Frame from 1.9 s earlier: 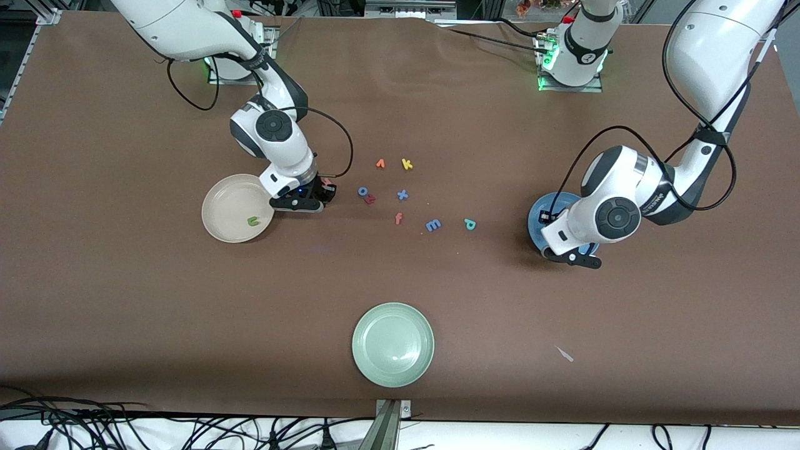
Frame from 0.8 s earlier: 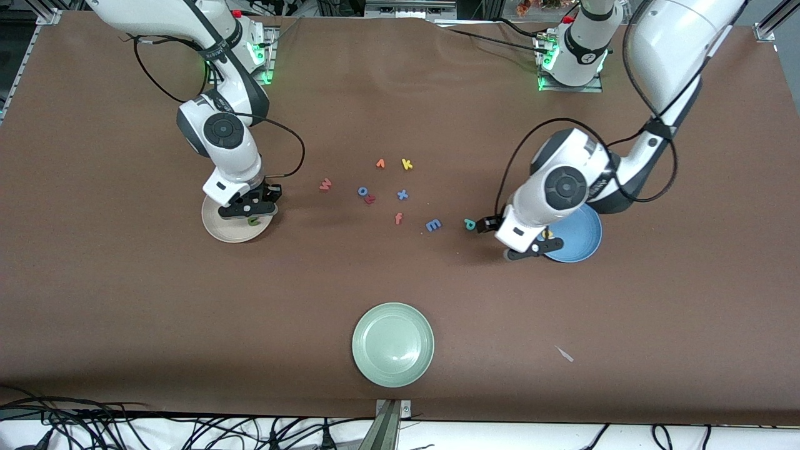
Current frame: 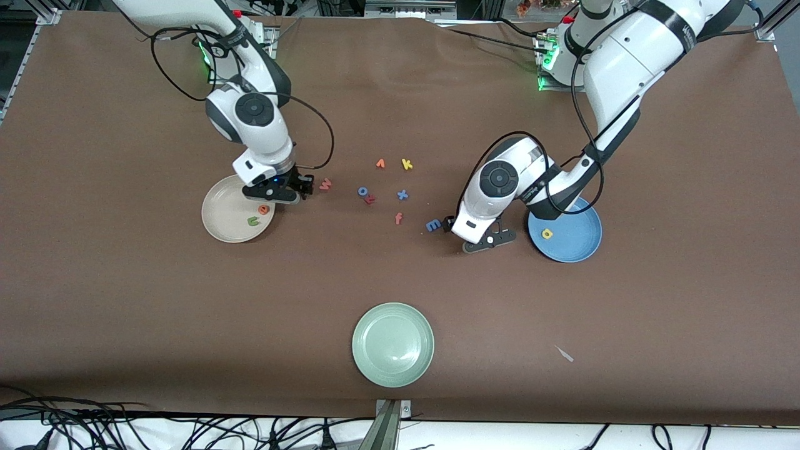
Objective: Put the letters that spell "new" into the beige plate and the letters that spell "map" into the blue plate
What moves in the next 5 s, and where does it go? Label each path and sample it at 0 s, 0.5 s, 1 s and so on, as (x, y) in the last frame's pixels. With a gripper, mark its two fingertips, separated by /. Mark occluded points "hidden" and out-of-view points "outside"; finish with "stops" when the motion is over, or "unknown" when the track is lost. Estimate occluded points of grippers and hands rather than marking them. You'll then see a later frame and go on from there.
red letter w: (325, 185) (325, 185) (325, 185) (325, 185) hidden hidden hidden hidden (254, 206) stops
robot's left gripper: (453, 228)/(482, 221) (456, 223)/(478, 218) (459, 222)/(473, 219) (462, 222)/(471, 221) (464, 222)/(470, 221) (465, 222)/(469, 222) (466, 222)/(469, 222) (488, 225)/(492, 224) (550, 221)/(554, 221) (568, 212)/(576, 214) (551, 214)/(584, 218)
robot's right gripper: (281, 192)/(304, 196) (309, 183)/(331, 188) (314, 182)/(335, 187) (318, 182)/(335, 186) (319, 183)/(334, 186) (321, 185)/(329, 186) (281, 199)/(291, 199) (235, 199)/(245, 199) (221, 188)/(251, 187) (197, 175)/(239, 173) (144, 176)/(188, 173)

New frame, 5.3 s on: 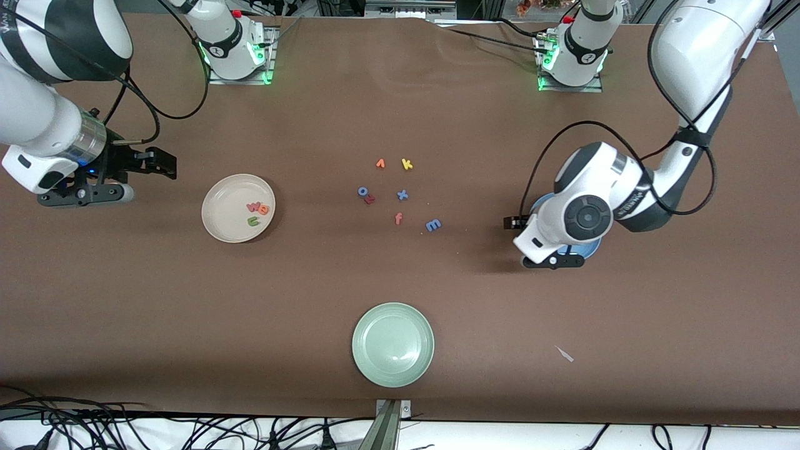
robot's left gripper: (513, 223)/(549, 222) (469, 226)/(504, 222) (447, 222)/(481, 226) (439, 212)/(471, 225) (439, 213)/(471, 226) (434, 207)/(464, 222) (432, 206)/(461, 224) (425, 204)/(450, 226) (423, 203)/(445, 225) (424, 208)/(446, 229) (425, 211)/(446, 231)
robot's right gripper: (127, 178)/(172, 175) (108, 181)/(154, 177) (101, 184)/(149, 180) (87, 176)/(135, 174) (81, 174)/(129, 173) (78, 175)/(127, 173) (75, 175)/(123, 173) (70, 175)/(120, 174) stops

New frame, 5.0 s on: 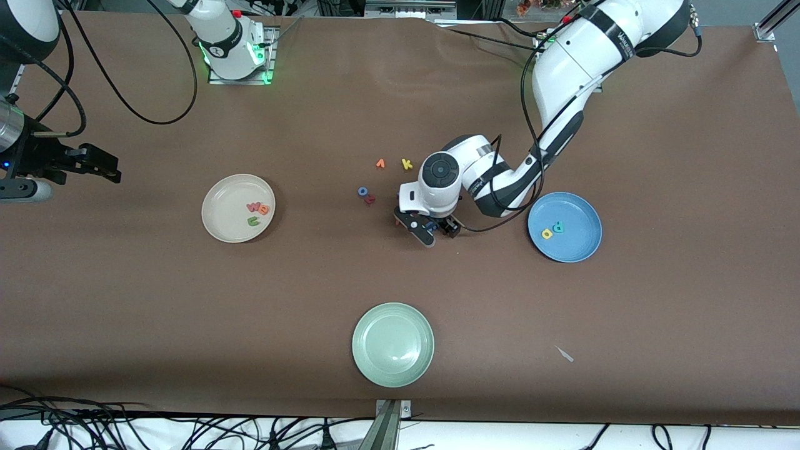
robot's left gripper: (425, 211)/(446, 231) (427, 214)/(444, 229) (428, 218)/(441, 229) (430, 220)/(440, 229) (432, 223)/(439, 228) (432, 223)/(439, 228) (441, 227)/(449, 232) (467, 244)/(476, 248) (539, 250)/(550, 252) (574, 235)/(584, 236) (564, 229)/(574, 231)

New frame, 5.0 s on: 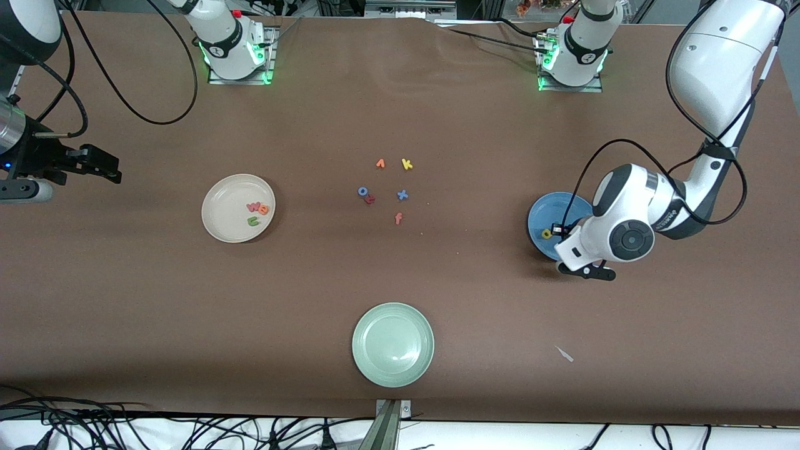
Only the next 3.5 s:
robot's left gripper: (564, 230)/(574, 232) (563, 228)/(590, 232) (594, 228)/(633, 229) (620, 225)/(663, 224) (637, 220)/(680, 216) (676, 193)/(722, 190) (707, 156)/(761, 155) (689, 165)/(741, 164)

